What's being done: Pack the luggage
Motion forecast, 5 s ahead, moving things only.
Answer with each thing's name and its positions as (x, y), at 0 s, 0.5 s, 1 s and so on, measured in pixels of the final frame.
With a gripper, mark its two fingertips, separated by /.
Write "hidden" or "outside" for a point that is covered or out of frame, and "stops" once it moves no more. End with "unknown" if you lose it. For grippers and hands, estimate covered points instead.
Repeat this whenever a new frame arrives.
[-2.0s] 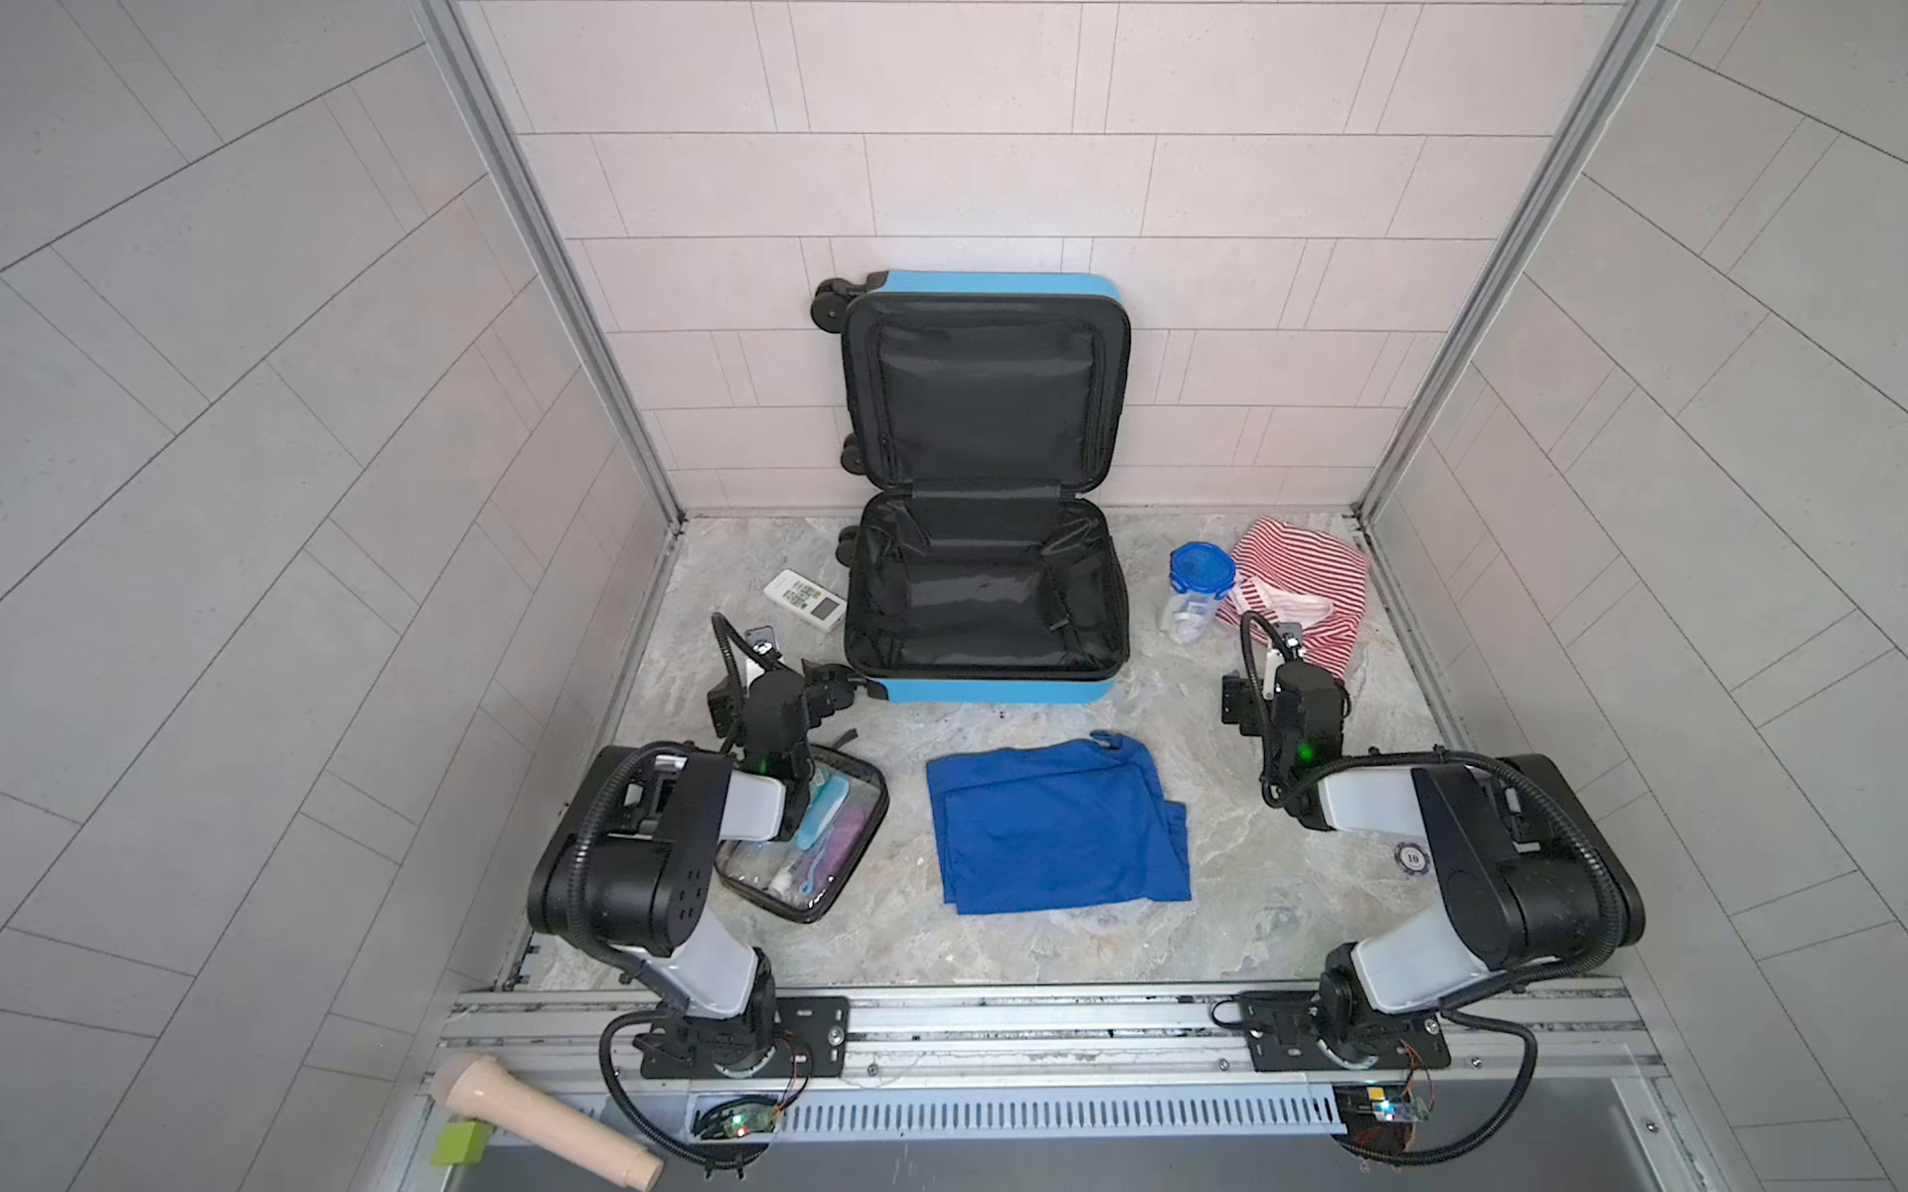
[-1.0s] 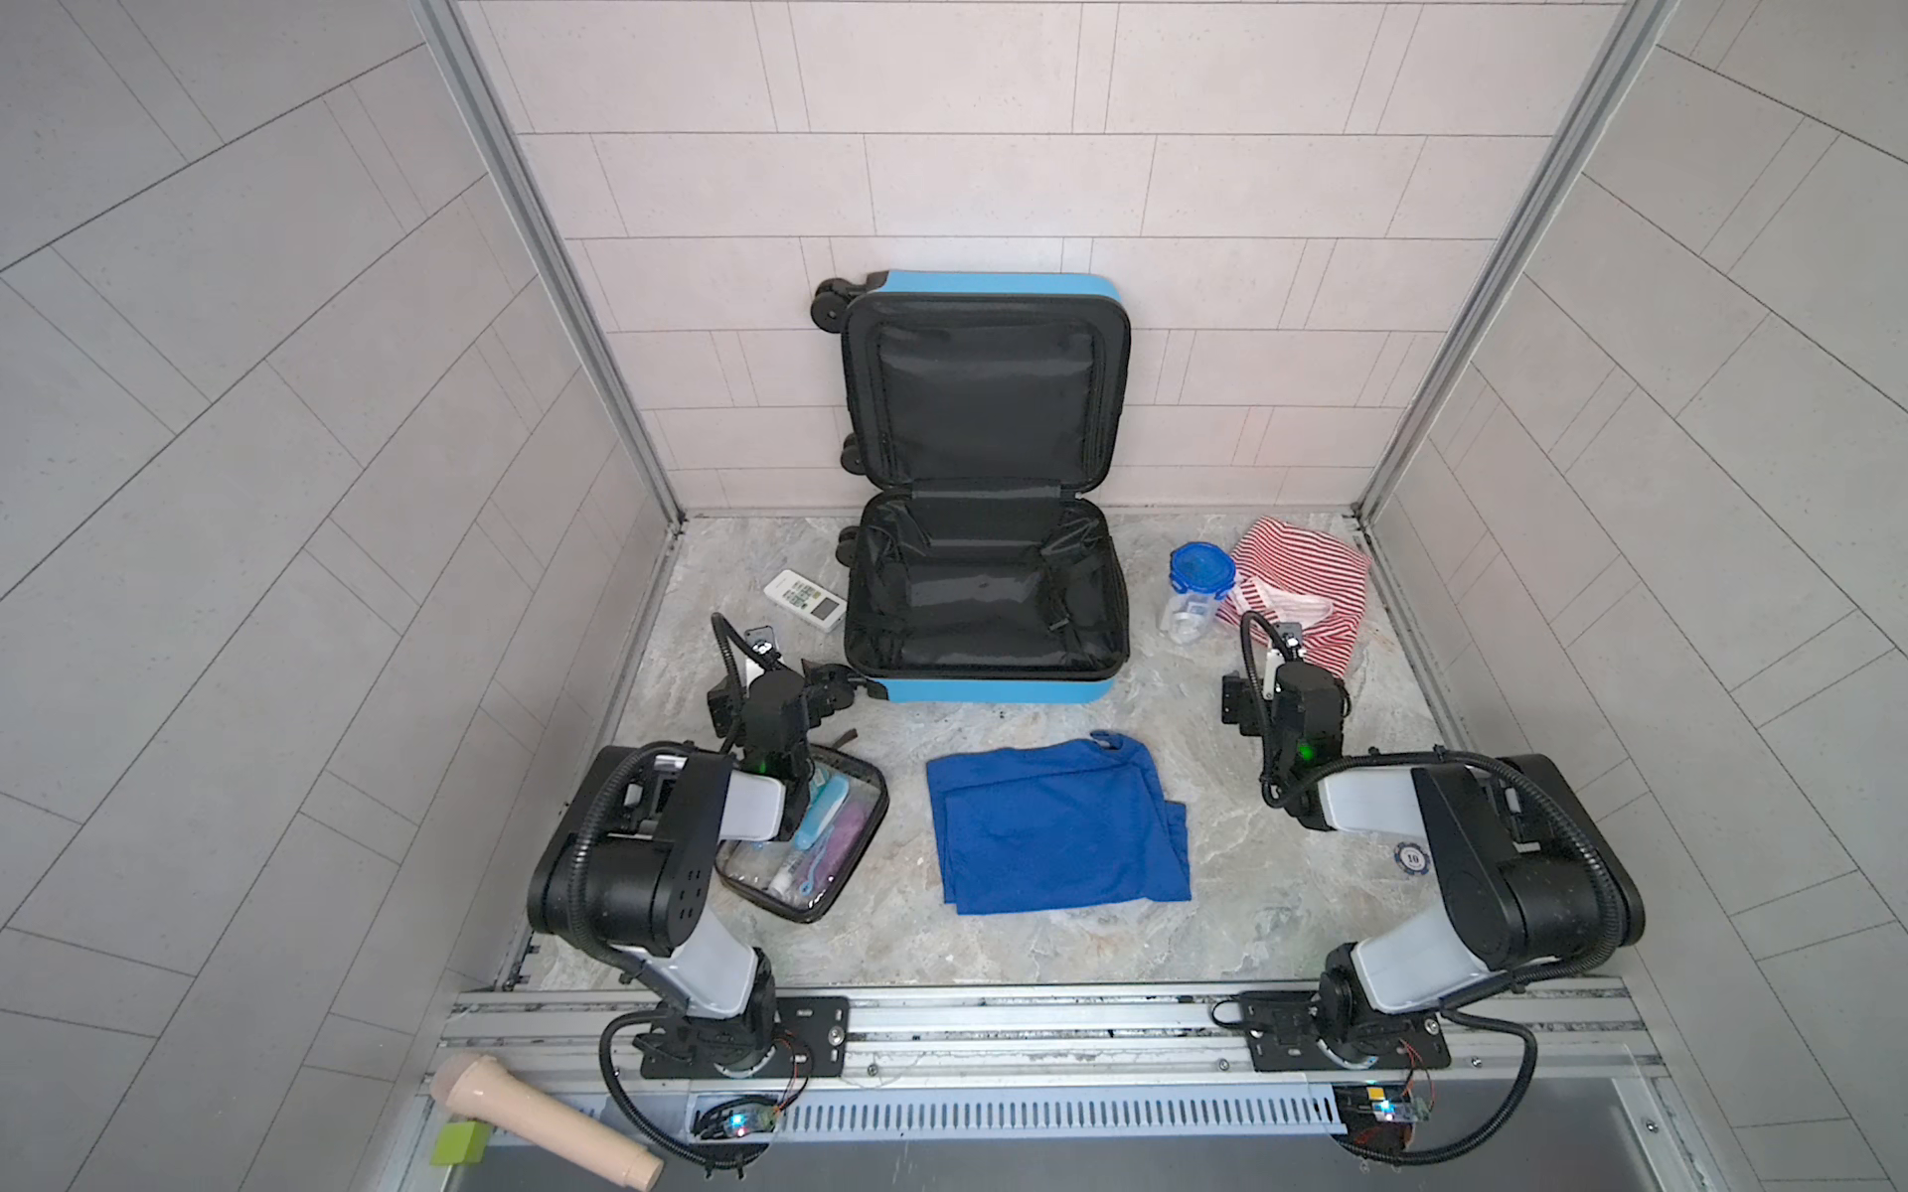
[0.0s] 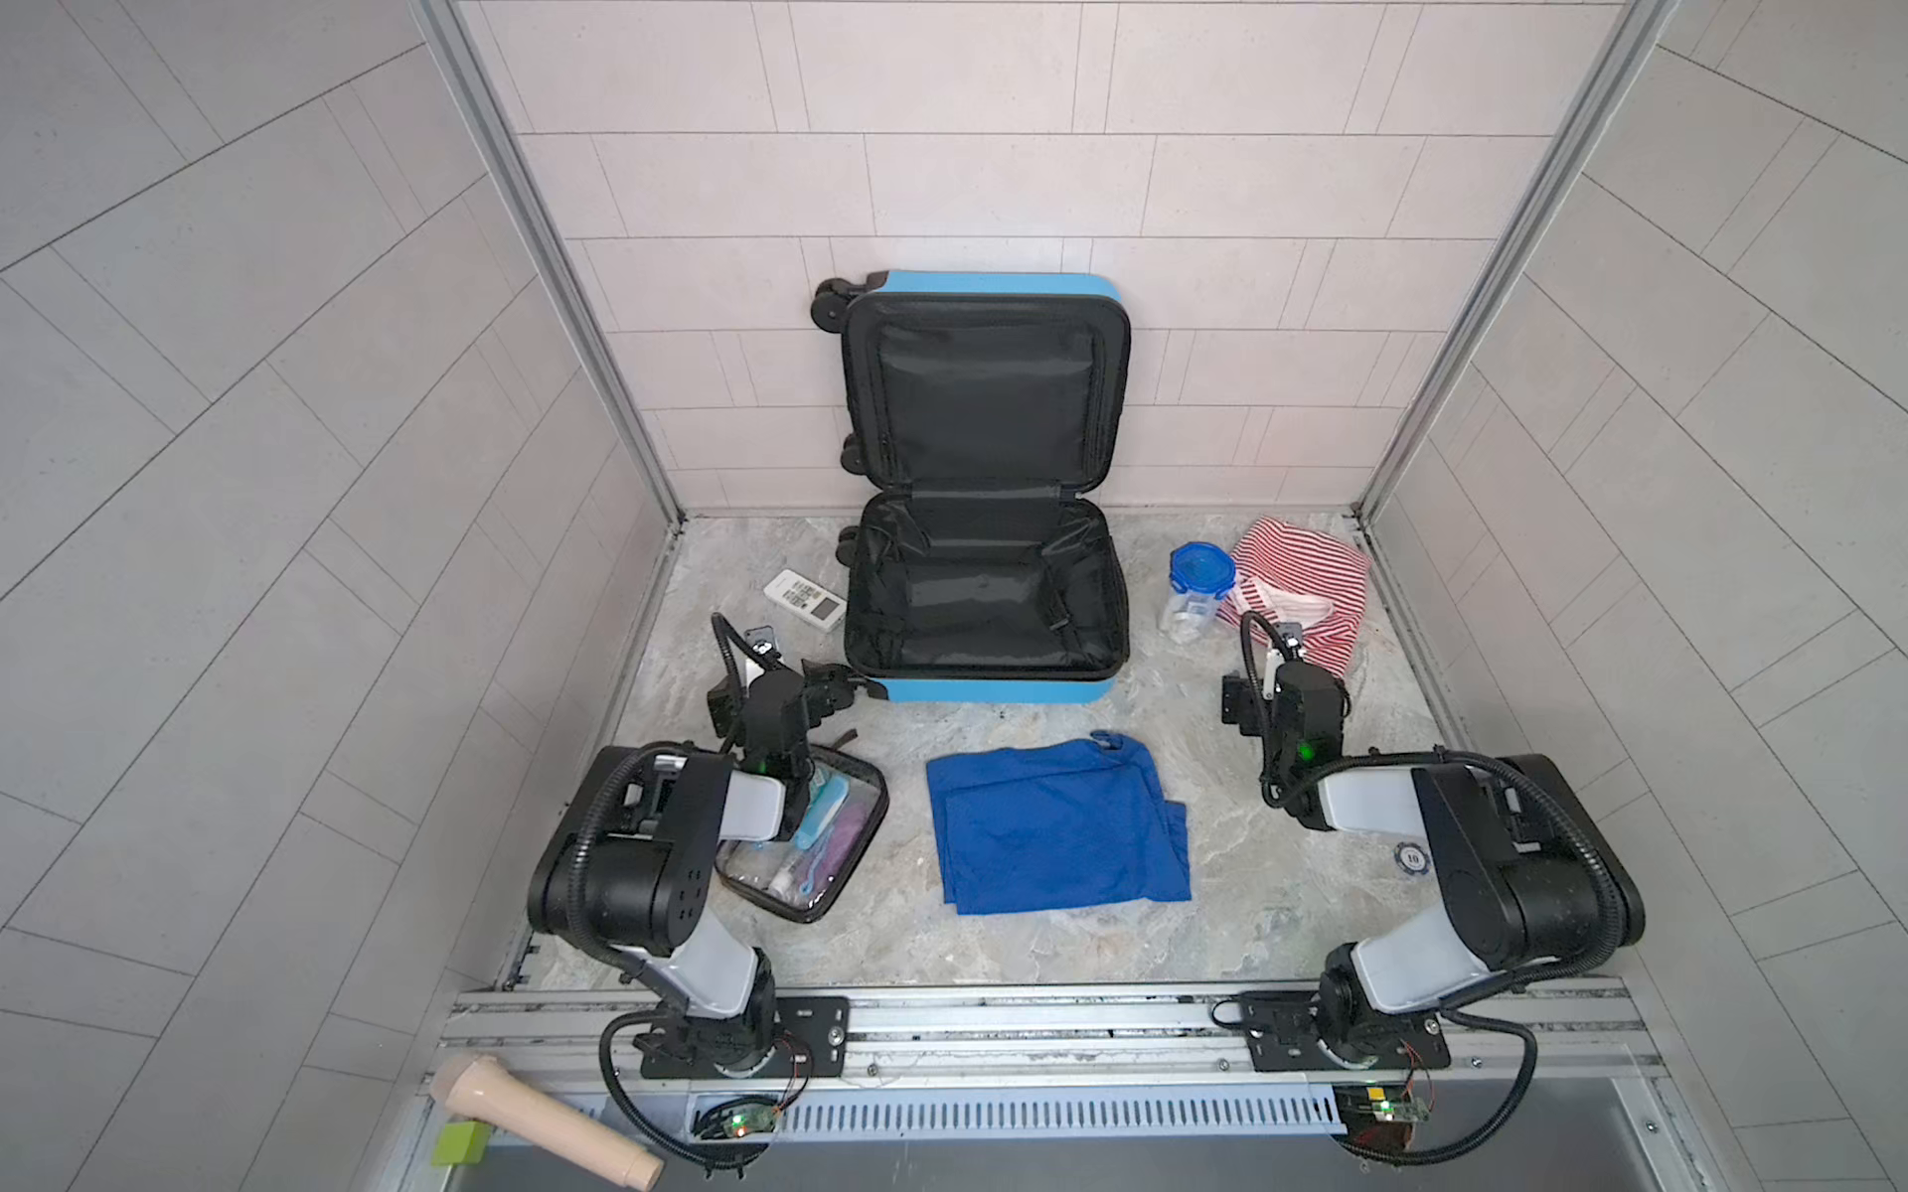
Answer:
left gripper: (727, 694)/(832, 673) (727, 694)/(832, 673) (727, 694)/(832, 673) (696, 666)/(793, 643) (627, 623)/(735, 599) (815, 713)/(862, 689) (956, 812)/(967, 776) (981, 861)/(984, 817) (984, 855)/(987, 817) (1014, 825)/(1017, 811) (1041, 811)/(1044, 796)
right gripper: (1231, 679)/(1330, 679) (1231, 679)/(1330, 679) (1231, 679)/(1330, 679) (1247, 654)/(1348, 651) (1301, 616)/(1389, 603) (1246, 684)/(1291, 657) (1188, 766)/(1206, 732) (1157, 831)/(1169, 793) (1133, 819)/(1148, 784) (1115, 814)/(1124, 796) (1112, 806)/(1119, 791)

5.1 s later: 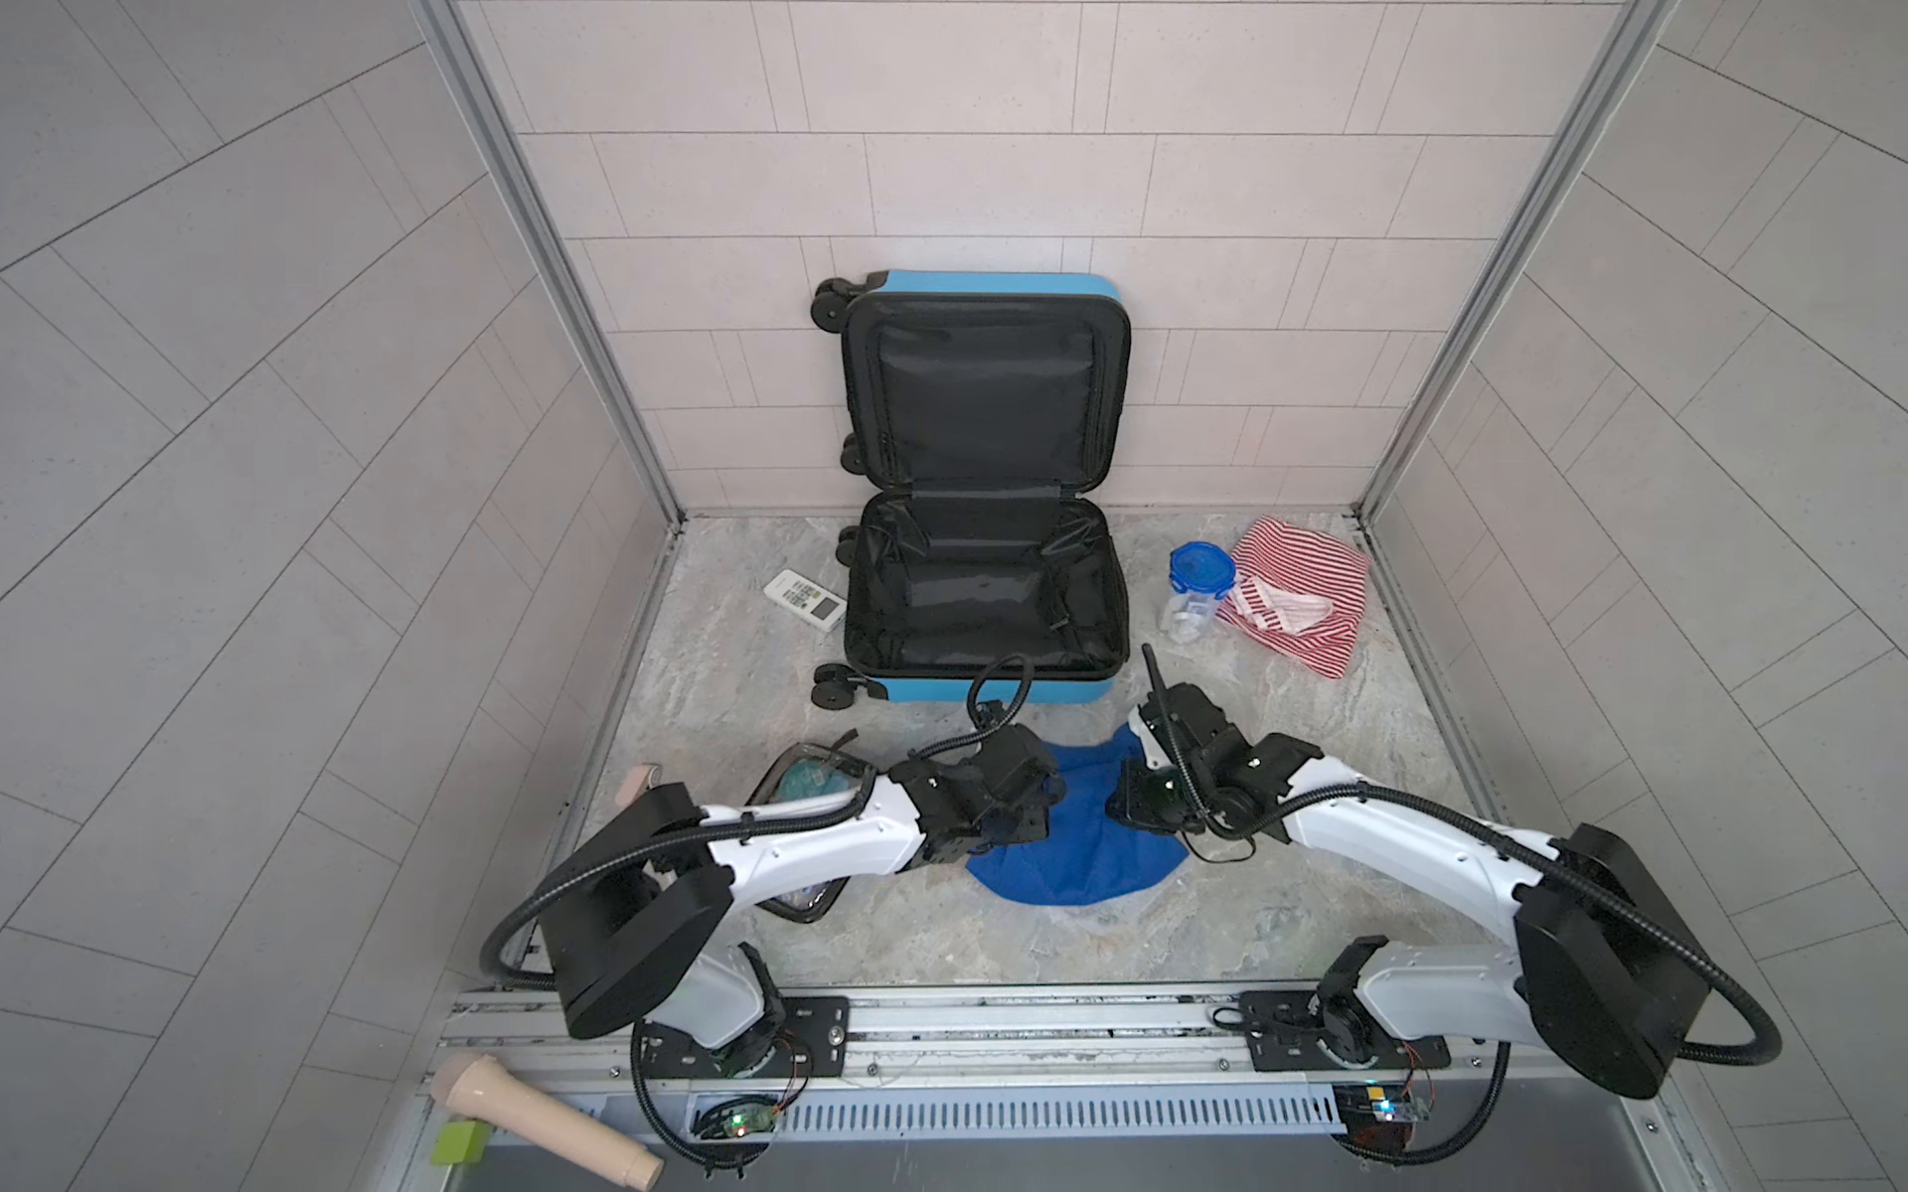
folded blue shirt: (1073, 819) (1041, 683) (1015, 646) (991, 633) (972, 623) stops
left gripper: (1046, 808)/(1049, 793) (1026, 659)/(1030, 646) (994, 621)/(998, 610) (959, 610)/(964, 600) (930, 602)/(936, 593) (930, 602)/(936, 593) (929, 602)/(935, 593) (925, 604)/(927, 586) (919, 597)/(914, 565) (915, 578)/(906, 547) (913, 598)/(905, 561)
right gripper: (1112, 805)/(1118, 790) (1057, 661)/(1063, 646) (1032, 620)/(1038, 607) (1013, 605)/(1019, 594) (1000, 593)/(1007, 582) (1008, 589)/(1018, 567) (1024, 576)/(1036, 545) (1025, 589)/(1037, 557) (1018, 616)/(1028, 586) (1012, 635)/(1021, 605) (1028, 609)/(1039, 575)

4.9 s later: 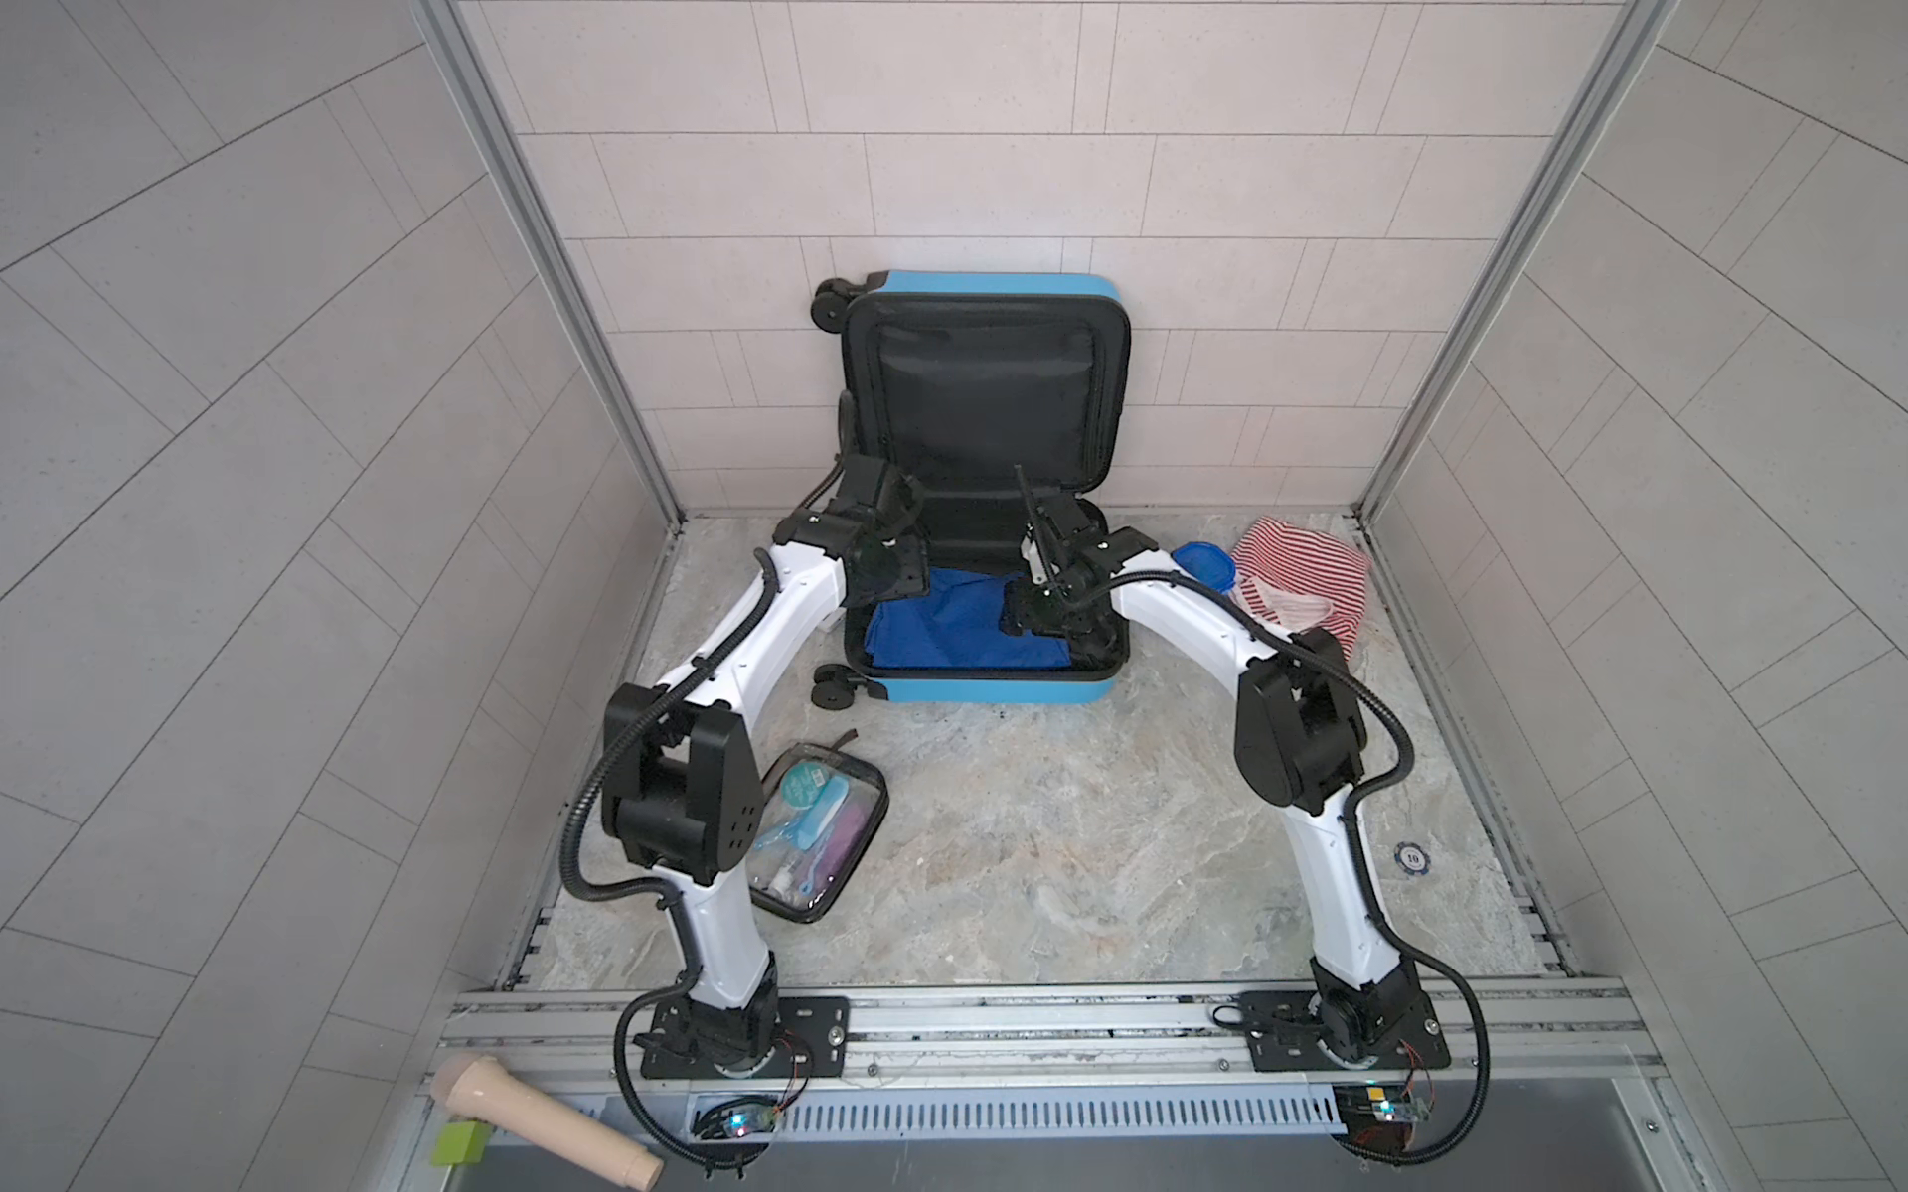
red and white striped shirt: (1297, 593) (1297, 593) (1297, 593) (1297, 593) (1296, 592) (1294, 584) (1291, 569) (1297, 614) (1273, 663) (1225, 707) (1165, 739)
left gripper: (915, 587)/(906, 551) (903, 641)/(897, 599) (873, 718)/(877, 673) (988, 765)/(1001, 716) (1014, 774)/(1028, 723) (1029, 784)/(1040, 733) (1040, 784)/(1052, 730) (1029, 781)/(1040, 727) (1031, 777)/(1043, 723) (1023, 764)/(1033, 712) (1006, 758)/(1010, 707)
right gripper: (1005, 626)/(1014, 593) (1121, 542)/(1142, 504) (1318, 608)/(1342, 572) (1328, 663)/(1319, 619) (1325, 662)/(1308, 624) (1318, 632)/(1306, 602) (1312, 626)/(1312, 611) (1327, 665)/(1330, 650) (1286, 711)/(1291, 696) (1227, 753)/(1233, 738) (1153, 782)/(1159, 765)

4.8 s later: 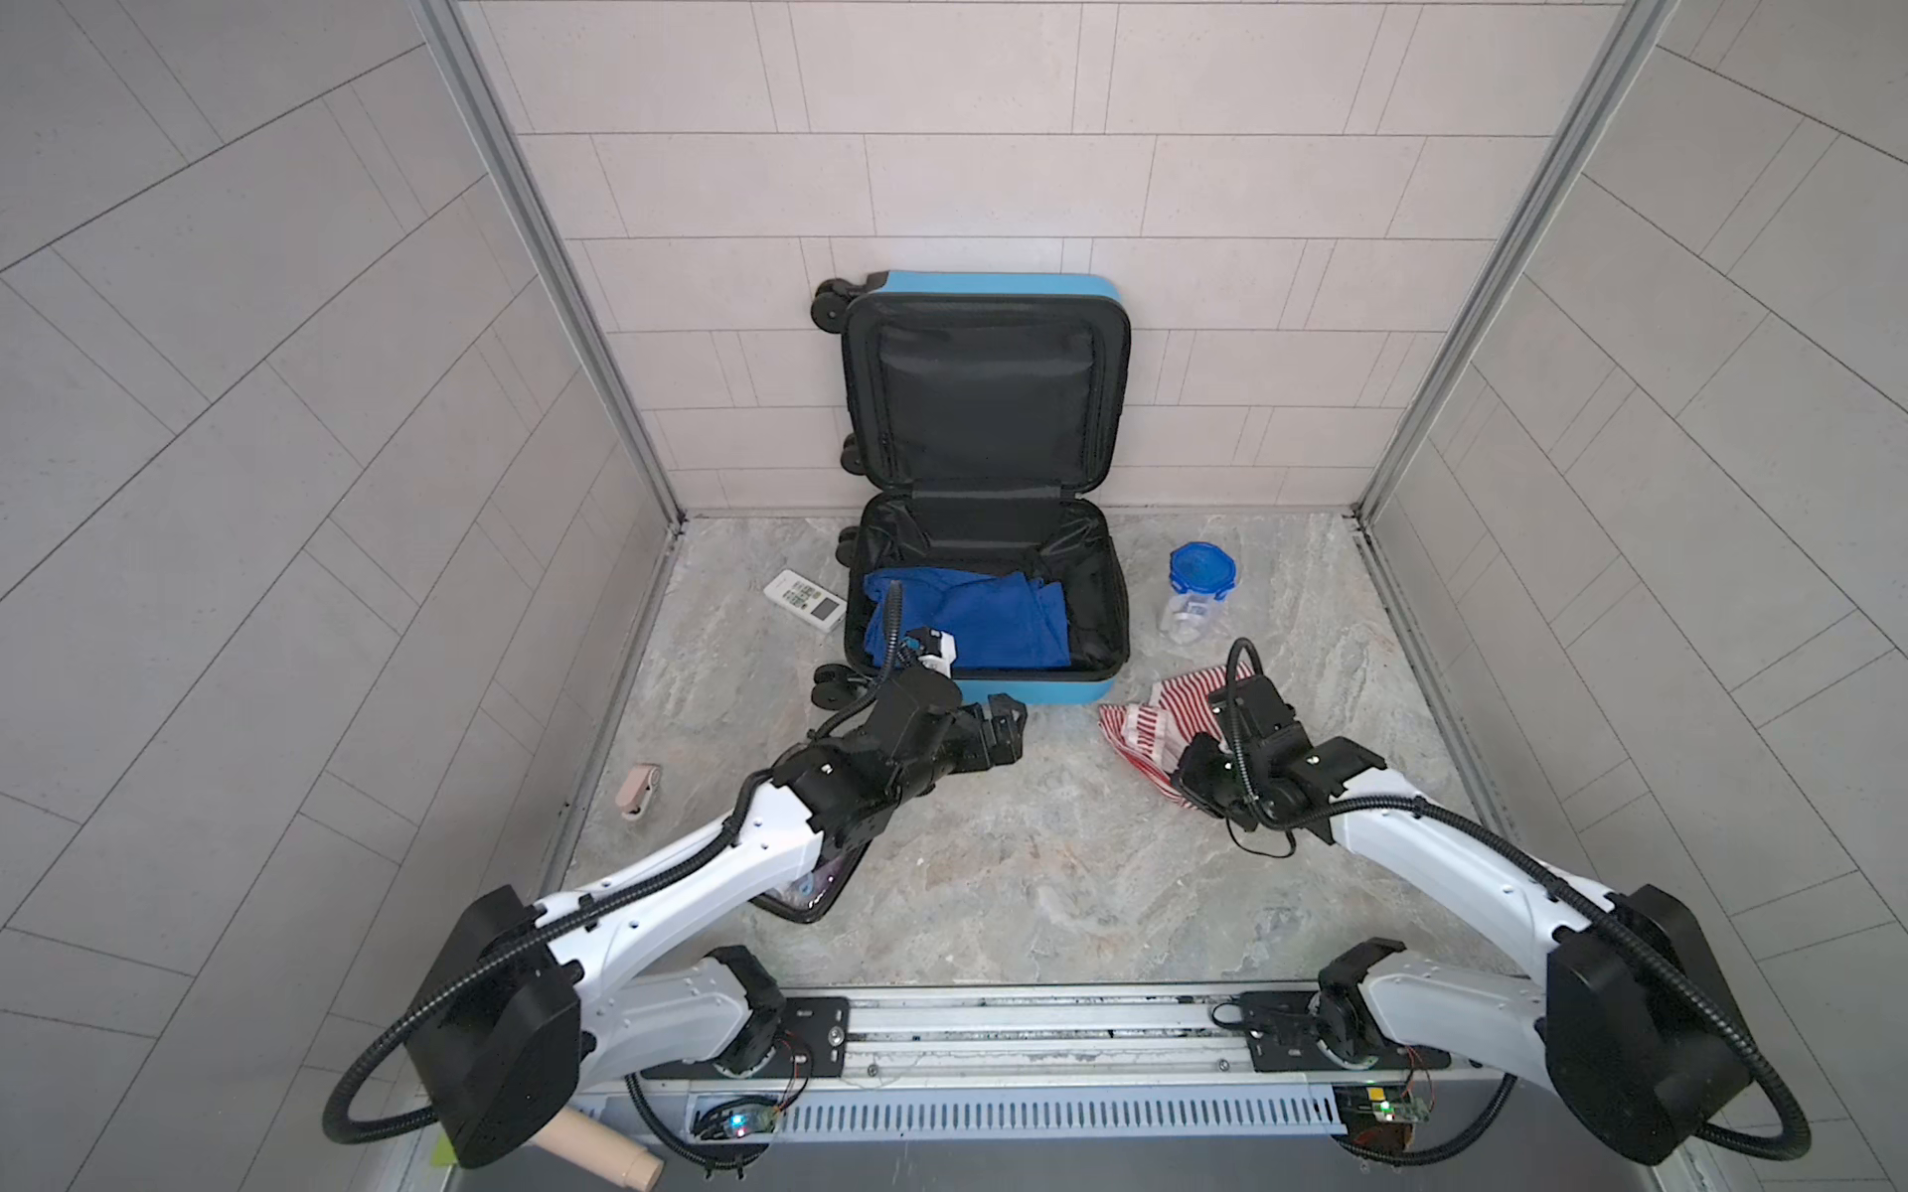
red and white striped shirt: (1181, 733) (1135, 751) (1089, 768) (1062, 779) stops
left gripper: (1011, 757)/(1017, 706) (997, 759)/(995, 710) (982, 762)/(974, 713) (975, 774)/(957, 730) (977, 795)/(953, 758) (984, 803)/(970, 773) (992, 812)/(987, 788) (995, 814)/(995, 795) (992, 808)/(994, 792) (990, 802)/(993, 790) (983, 791)/(986, 778)
right gripper: (1178, 778)/(1184, 763) (1104, 791)/(1111, 770) (1029, 804)/(1038, 777) (996, 823)/(1003, 789) (1008, 840)/(1014, 798) (1022, 826)/(1028, 784) (1036, 812)/(1042, 770) (1060, 800)/(1065, 762) (1094, 789)/(1098, 761) (1128, 779)/(1131, 760) (1126, 764)/(1129, 749)

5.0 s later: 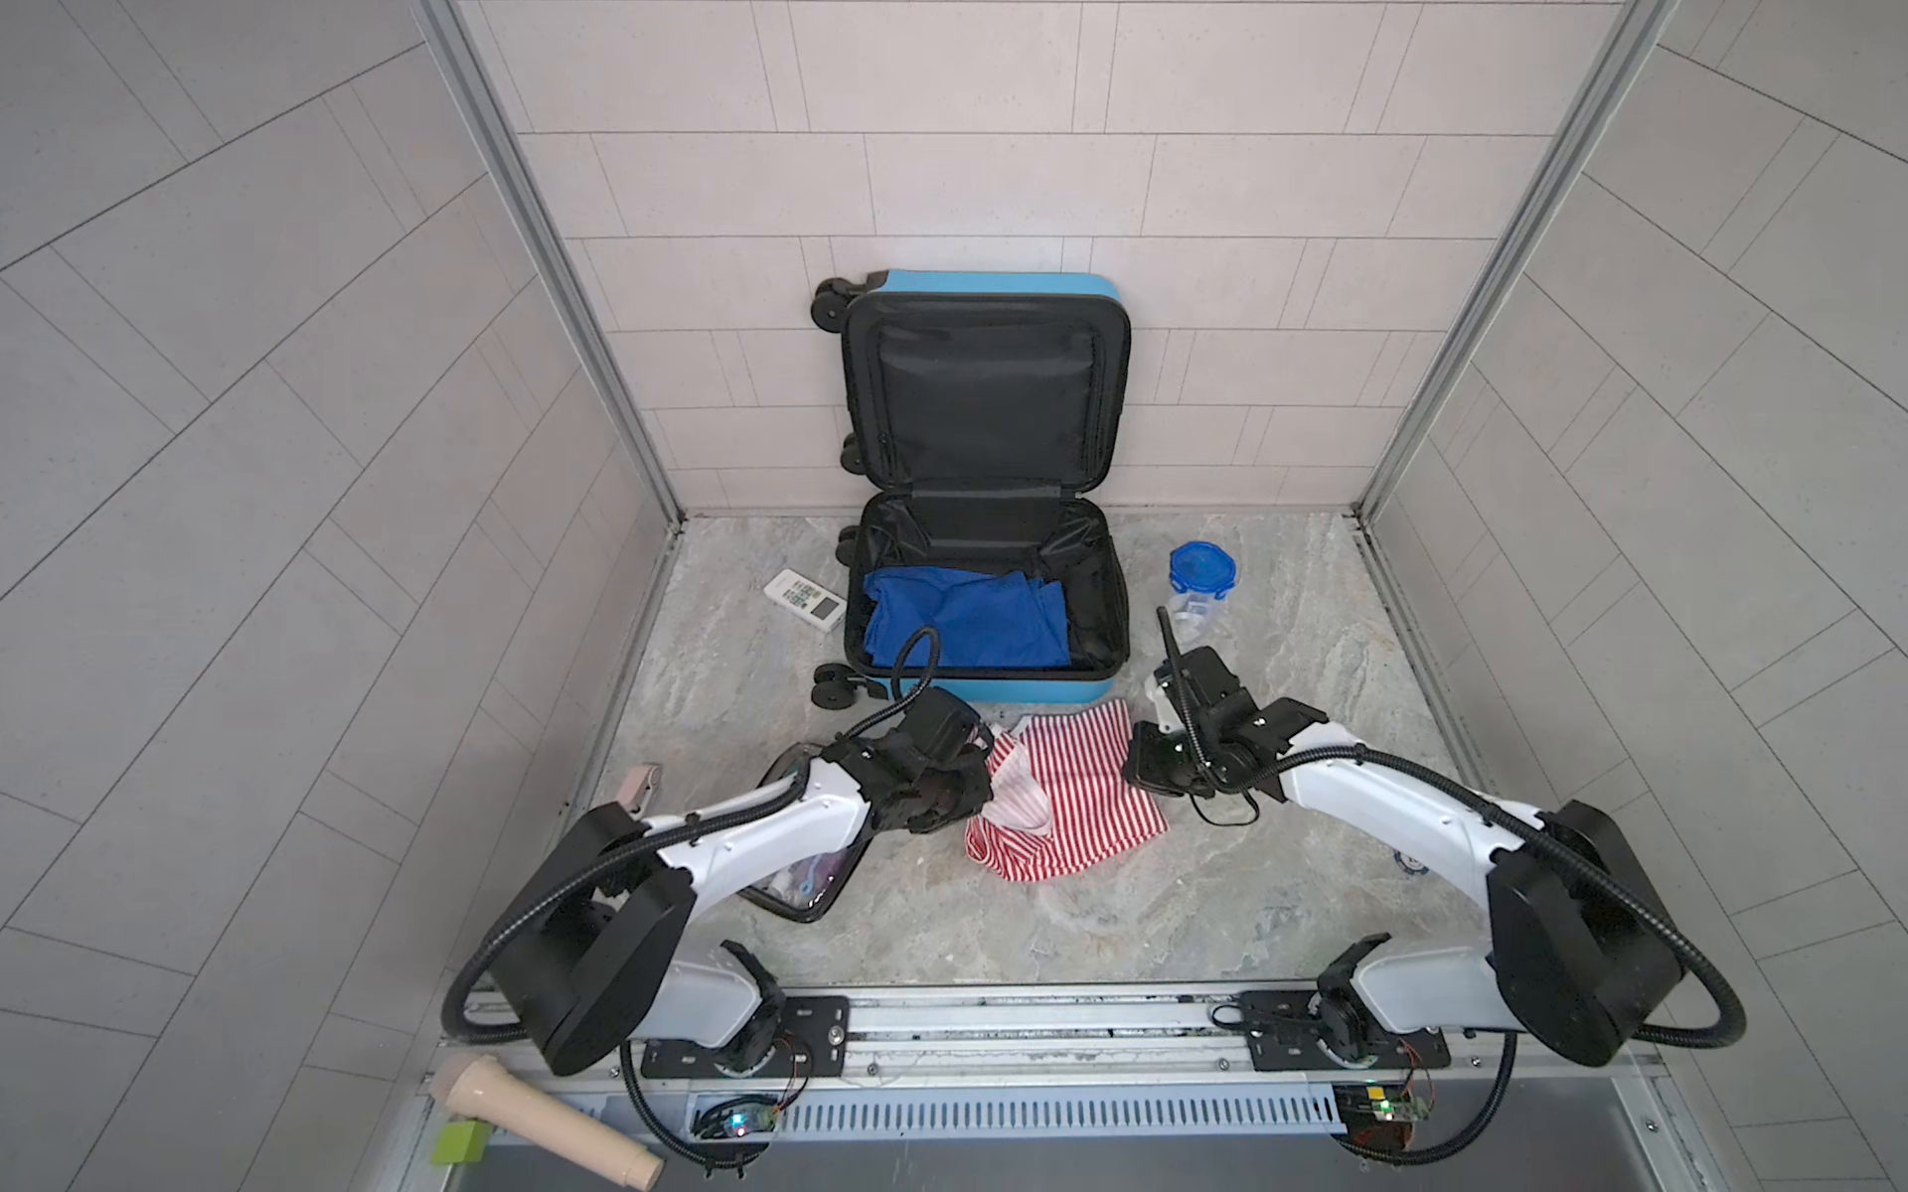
red and white striped shirt: (1064, 790) (1046, 751) (1011, 617) (999, 613) (987, 610) stops
left gripper: (984, 793)/(987, 781) (966, 760)/(969, 745) (942, 626)/(945, 611) (935, 614)/(938, 600) (928, 602)/(931, 590) (924, 596)/(927, 584) (923, 597)/(925, 582) (914, 584)/(910, 555) (894, 551)/(888, 510) (847, 629)/(841, 587) (784, 784)/(784, 733)
right gripper: (1127, 766)/(1130, 751) (1115, 733)/(1118, 718) (1073, 614)/(1076, 602) (1058, 604)/(1061, 593) (1043, 595)/(1046, 583) (1042, 591)/(1046, 574) (1055, 587)/(1062, 559) (1048, 584)/(1059, 550) (1040, 605)/(1049, 567) (993, 712)/(993, 673) (906, 834)/(897, 790)

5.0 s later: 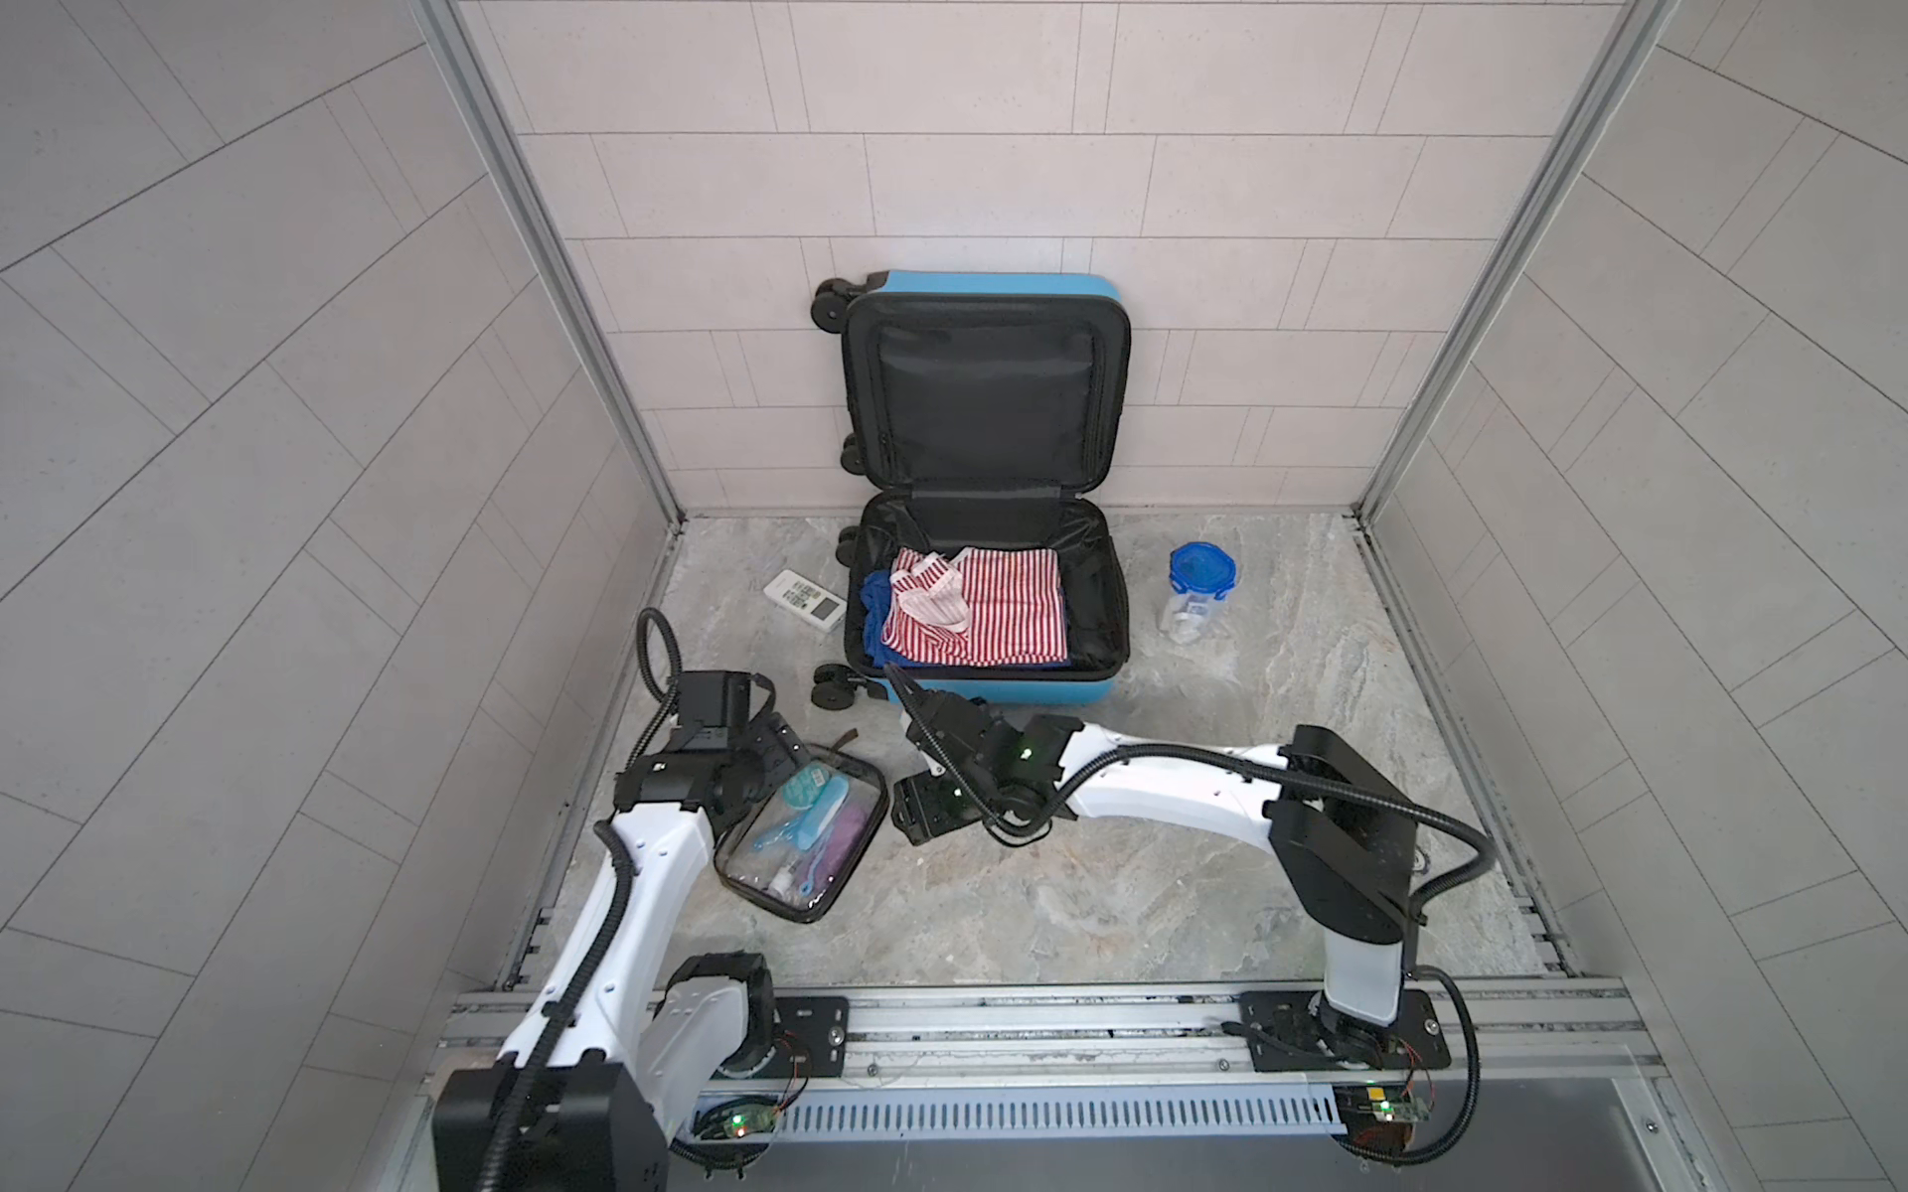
clear toiletry bag with black trim: (802, 831) (809, 831) (849, 830) (904, 817) (947, 794) (956, 789) (964, 787) (972, 785) (986, 682) (973, 598) (955, 596)
left gripper: (784, 784)/(784, 733) (768, 808)/(777, 760) (806, 835)/(825, 792) (880, 855)/(905, 816) (978, 856)/(991, 808) (912, 801)/(915, 756) (911, 796)/(914, 764) (910, 792)/(913, 772) (924, 695)/(927, 680) (922, 610)/(925, 597) (912, 605)/(915, 593)
right gripper: (906, 834)/(897, 790) (884, 841)/(877, 799) (924, 812)/(916, 769) (991, 777)/(986, 733) (1042, 777)/(1044, 733) (1037, 798)/(1043, 755) (1037, 795)/(1042, 762) (1037, 791)/(1041, 769) (1046, 693)/(1049, 677) (1026, 602)/(1029, 589) (1001, 593)/(1003, 581)

